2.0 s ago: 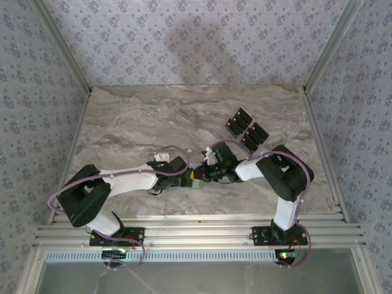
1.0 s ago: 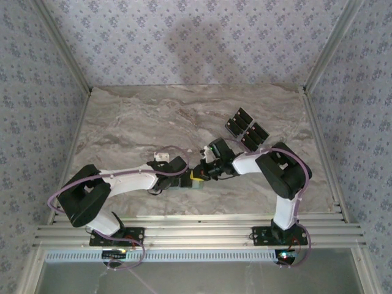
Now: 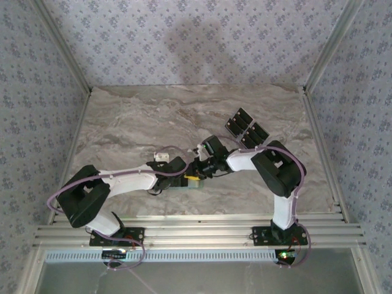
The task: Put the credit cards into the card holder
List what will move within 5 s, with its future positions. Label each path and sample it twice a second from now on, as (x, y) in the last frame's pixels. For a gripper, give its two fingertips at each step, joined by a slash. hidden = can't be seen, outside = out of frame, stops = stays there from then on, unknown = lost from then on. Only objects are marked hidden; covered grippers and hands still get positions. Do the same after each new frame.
robot's left gripper: (149, 176)/(170, 176) (145, 177)/(166, 176) (144, 176)/(165, 176) (143, 178)/(164, 178) (143, 180)/(164, 179) (144, 180)/(164, 179) (143, 180)/(164, 179) (143, 180)/(164, 179) (136, 177)/(158, 174) (137, 181)/(158, 178) (138, 181)/(159, 178)
robot's right gripper: (185, 176)/(188, 177) (189, 175)/(194, 177) (196, 176)/(202, 177) (193, 177)/(194, 177) (191, 178)/(191, 178) (187, 177)/(187, 177) (184, 177)/(184, 177) (192, 177)/(193, 177) (187, 174)/(187, 174) (185, 177)/(185, 177) (182, 177)/(182, 177)

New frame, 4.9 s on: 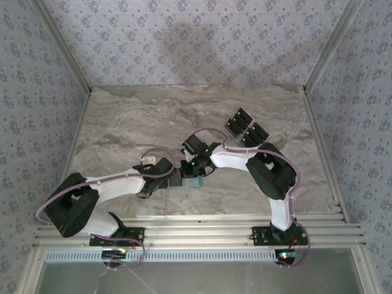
robot's left gripper: (138, 181)/(159, 178) (138, 181)/(159, 178) (139, 181)/(159, 178) (139, 181)/(159, 178) (139, 181)/(160, 178) (138, 181)/(159, 178) (139, 176)/(160, 173) (139, 175)/(161, 173) (147, 172)/(169, 171) (155, 176)/(177, 176) (160, 174)/(181, 174)
robot's right gripper: (182, 176)/(183, 176) (179, 177)/(180, 177) (183, 178)/(184, 178) (185, 181)/(185, 181) (181, 180)/(182, 180) (186, 166)/(193, 165) (187, 169)/(195, 167) (187, 171)/(195, 170) (181, 172)/(189, 172) stops

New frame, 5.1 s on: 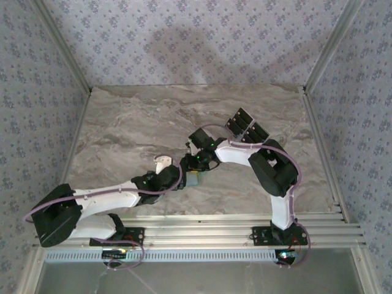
robot's left gripper: (160, 174)/(181, 174) (158, 176)/(179, 177) (161, 178)/(182, 180) (161, 179)/(182, 181) (160, 179)/(181, 180) (159, 179)/(180, 180) (147, 176)/(168, 174) (139, 178)/(160, 175) (141, 175)/(163, 172) (145, 168)/(167, 166) (146, 168)/(169, 166)
robot's right gripper: (182, 170)/(189, 171) (180, 171)/(188, 172) (180, 171)/(188, 172) (180, 172)/(187, 172) (185, 172)/(192, 173) (183, 172)/(191, 173) (168, 169)/(176, 169) (163, 173)/(171, 173) (212, 135)/(220, 135) (246, 141)/(253, 140) (248, 142)/(254, 140)

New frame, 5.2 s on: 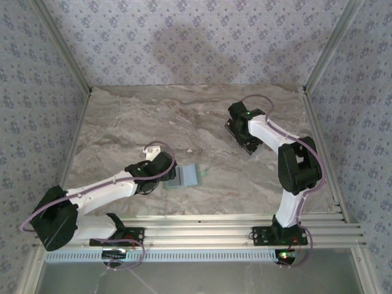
black credit card: (233, 128) (232, 128) (231, 128) (228, 132) (221, 140) (215, 148) (205, 156) (189, 167) (185, 172) stops
robot's left gripper: (146, 169)/(169, 166) (146, 169)/(168, 166) (147, 169)/(169, 167) (147, 169)/(169, 167) (147, 169)/(170, 167) (148, 172)/(170, 172) (145, 176)/(167, 175) stops
robot's right gripper: (249, 142)/(253, 141) (246, 143)/(248, 142) (243, 144)/(245, 143) (241, 143)/(241, 143) (239, 138)/(240, 138) (227, 138)/(228, 138) (200, 162)/(200, 162) (191, 168)/(191, 168) (190, 172)/(190, 172) stops

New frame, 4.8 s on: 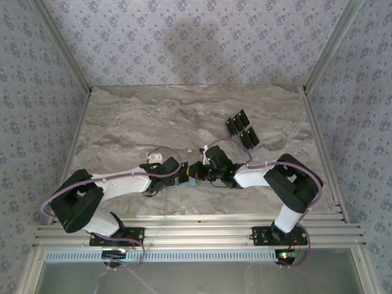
robot's left gripper: (144, 178)/(166, 175) (144, 178)/(165, 175) (142, 178)/(164, 175) (142, 178)/(163, 175) (134, 181)/(156, 178) (134, 182)/(156, 178) (139, 185)/(161, 181) (145, 176)/(167, 173) (149, 179)/(171, 177) (147, 182)/(169, 180) (145, 183)/(167, 180)
robot's right gripper: (188, 172)/(188, 172) (188, 174)/(189, 174) (187, 175)/(187, 175) (186, 176)/(186, 176) (187, 176)/(187, 176) (188, 176)/(189, 176) (195, 173)/(195, 173) stops

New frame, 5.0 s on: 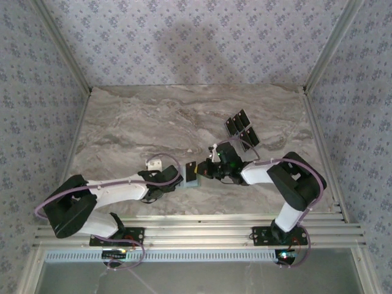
black credit card: (191, 171) (186, 173) (184, 174) (183, 175) (183, 174) (183, 174) (182, 174) (182, 174) (180, 174) (179, 172) (176, 171)
robot's right gripper: (196, 171)/(196, 171) (191, 172)/(191, 172) (190, 173)/(190, 173) (189, 173)/(189, 173) (188, 173)/(188, 173) (188, 173)/(188, 173) (188, 173)/(188, 174) (187, 173)/(187, 173) (186, 173)/(186, 173) (185, 172)/(185, 172) (182, 170)/(182, 170)

